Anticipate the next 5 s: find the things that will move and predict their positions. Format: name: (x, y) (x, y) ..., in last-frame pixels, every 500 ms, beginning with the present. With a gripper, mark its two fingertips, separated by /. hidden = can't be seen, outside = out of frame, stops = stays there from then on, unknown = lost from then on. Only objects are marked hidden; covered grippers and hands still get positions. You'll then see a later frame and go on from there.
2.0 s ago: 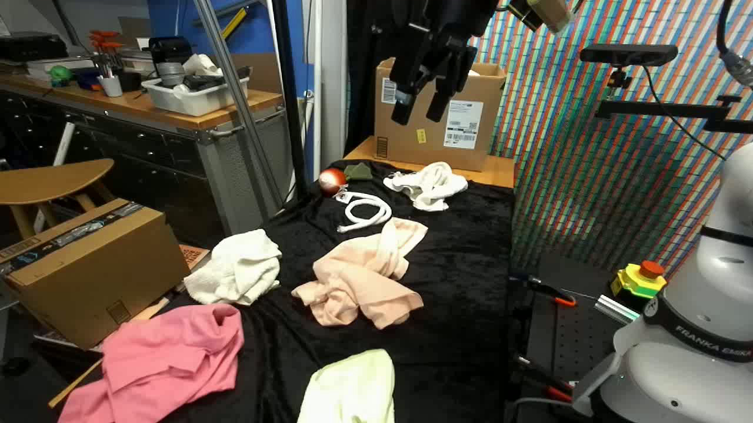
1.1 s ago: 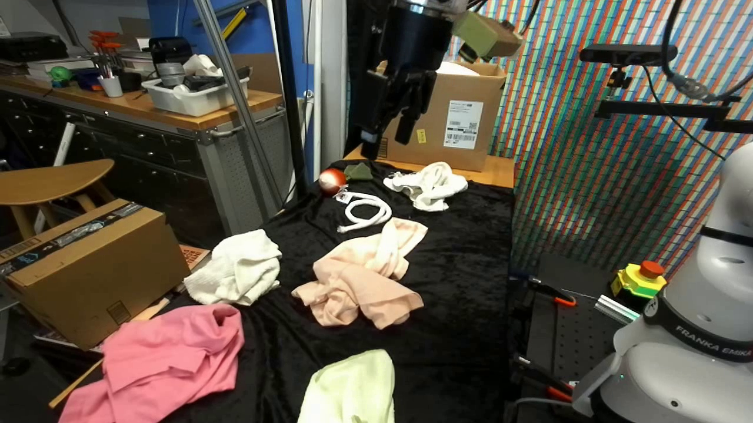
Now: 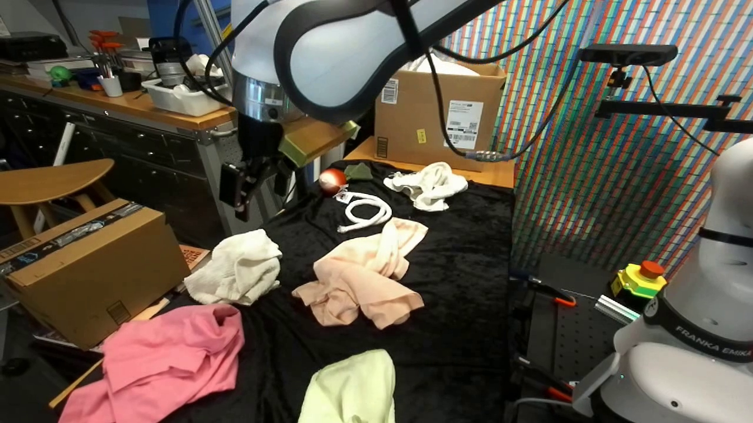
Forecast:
off-white towel: (237, 269) (237, 269) (237, 269) (236, 270) (235, 271) (234, 270) (236, 255) (253, 216) (303, 195) (353, 175) (375, 175)
gripper: (278, 193)/(244, 217) (261, 228)/(228, 253) (258, 248)/(226, 275) (260, 254)/(229, 281) (253, 257)/(232, 275) (246, 262)/(240, 267) (237, 233)/(231, 237) (266, 184)/(260, 188) (330, 159)/(325, 162) (376, 144)/(370, 146) (395, 149)/(387, 151)

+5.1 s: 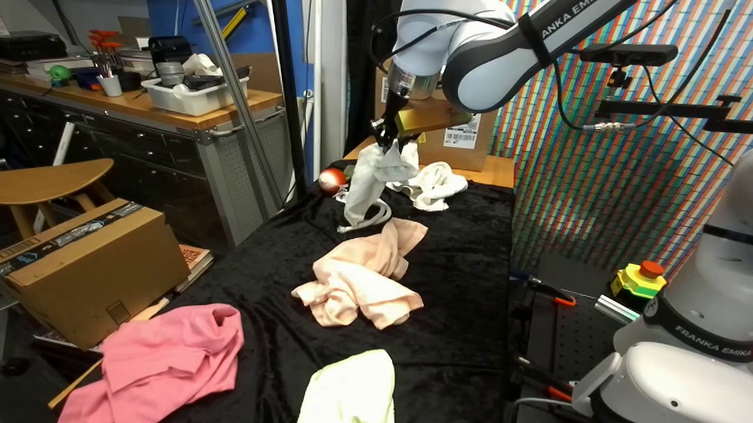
off-white towel: (376, 176) (379, 208) stops
white cloth: (428, 186) (428, 186) (428, 186) (428, 186) (428, 187) (428, 187) (427, 187) (426, 187) (421, 186) (403, 177) (371, 167)
gripper: (397, 151)/(386, 153) (409, 154)/(379, 160) (435, 159)/(402, 164) (456, 175)/(424, 178) (464, 189)/(433, 189) (465, 185)/(435, 183) (459, 189)/(432, 185) (448, 188)/(436, 186) (436, 178)/(432, 177) (406, 161)/(402, 161) (366, 143)/(361, 143)

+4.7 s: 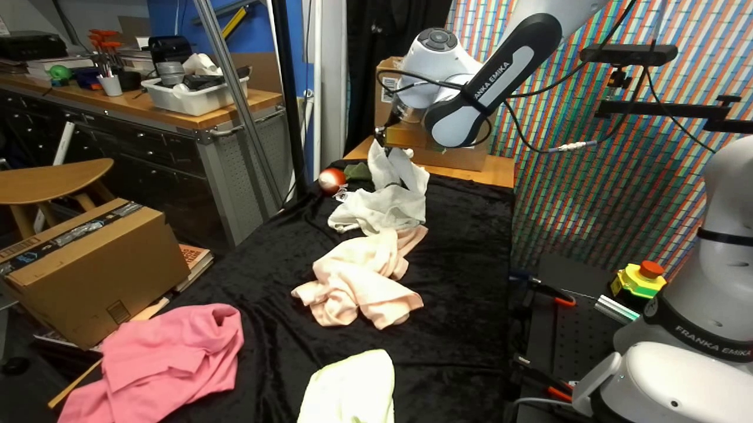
white cloth: (397, 172) (358, 165) (351, 176) (346, 189) (342, 200) stops
peach cloth: (362, 277) (362, 277) (362, 277) (362, 277) (362, 277) (362, 277) (362, 277) (362, 276) (361, 271) (360, 254) (364, 227)
gripper: (392, 154)/(388, 154) (357, 143)/(352, 143) (350, 154)/(343, 154) (361, 159)/(335, 162) (357, 190)/(324, 202) (362, 240)/(336, 261) (373, 261)/(353, 284) (365, 269)/(350, 288) (355, 272)/(350, 277) (344, 243)/(342, 244) (344, 179)/(341, 178)

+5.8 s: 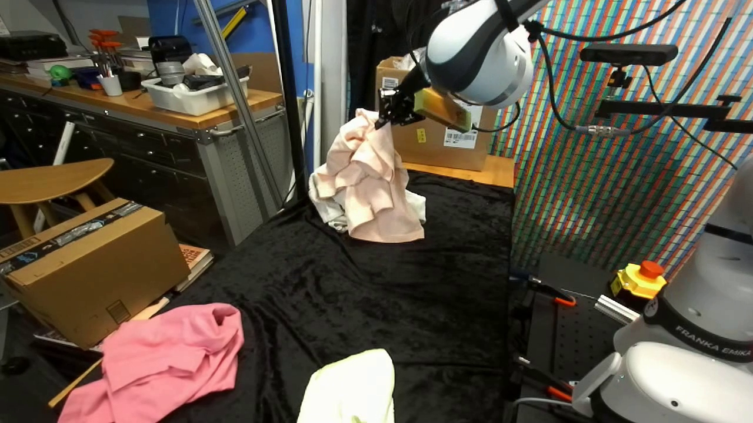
peach cloth: (369, 183) (373, 194) (377, 205) stops
gripper: (380, 129)/(377, 128) (396, 168)/(393, 168) (374, 173)/(360, 173) (379, 149)/(348, 148) (368, 141)/(335, 146) (341, 157)/(310, 172) (312, 178)/(285, 204) (274, 212)/(249, 248) (242, 241)/(217, 282) (216, 281)/(188, 331) (200, 317)/(168, 375)

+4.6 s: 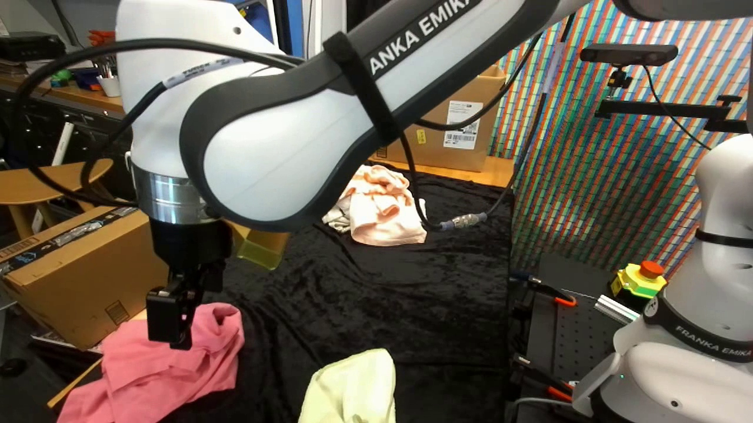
gripper: (213, 289)/(184, 341) (198, 322)/(166, 381) (183, 327)/(151, 386) (192, 329)/(166, 385) (194, 327)/(168, 382) (191, 302)/(166, 355) (186, 277)/(163, 329) (197, 275)/(173, 324) (202, 280)/(172, 328) (205, 298)/(172, 346) (205, 309)/(171, 357)

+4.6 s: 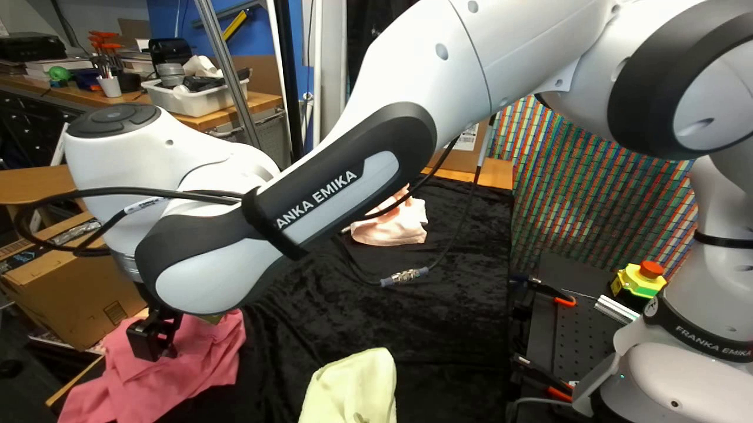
pink cloth: (160, 364) (159, 365) (156, 366) (158, 359) (176, 312) (229, 243) (290, 194) (335, 176) (349, 178) (352, 183) (352, 186)
gripper: (206, 302)/(172, 350) (204, 312)/(173, 356) (196, 329)/(185, 344) (185, 315)/(181, 320) (188, 249)/(184, 254) (240, 177)/(235, 180) (308, 137)/(303, 138) (355, 127)/(351, 128) (380, 135)/(377, 136) (391, 141)/(376, 144) (402, 135)/(368, 144)

